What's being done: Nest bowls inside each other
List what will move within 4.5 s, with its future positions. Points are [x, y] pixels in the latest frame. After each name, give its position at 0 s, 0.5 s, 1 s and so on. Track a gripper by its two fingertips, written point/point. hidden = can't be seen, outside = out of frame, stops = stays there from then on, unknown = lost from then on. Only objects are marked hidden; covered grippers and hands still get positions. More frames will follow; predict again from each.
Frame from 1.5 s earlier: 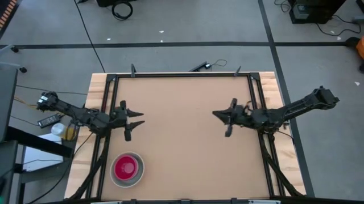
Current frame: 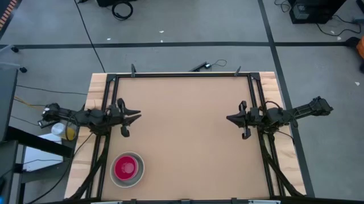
robot's left gripper: [140, 112]/[141, 115] [142, 114]/[142, 116] [141, 115]/[142, 117] [142, 120]/[142, 122] stops
robot's right gripper: [227, 117]/[227, 117] [226, 121]/[226, 120] [228, 125]/[228, 125] [231, 124]/[231, 124] stops

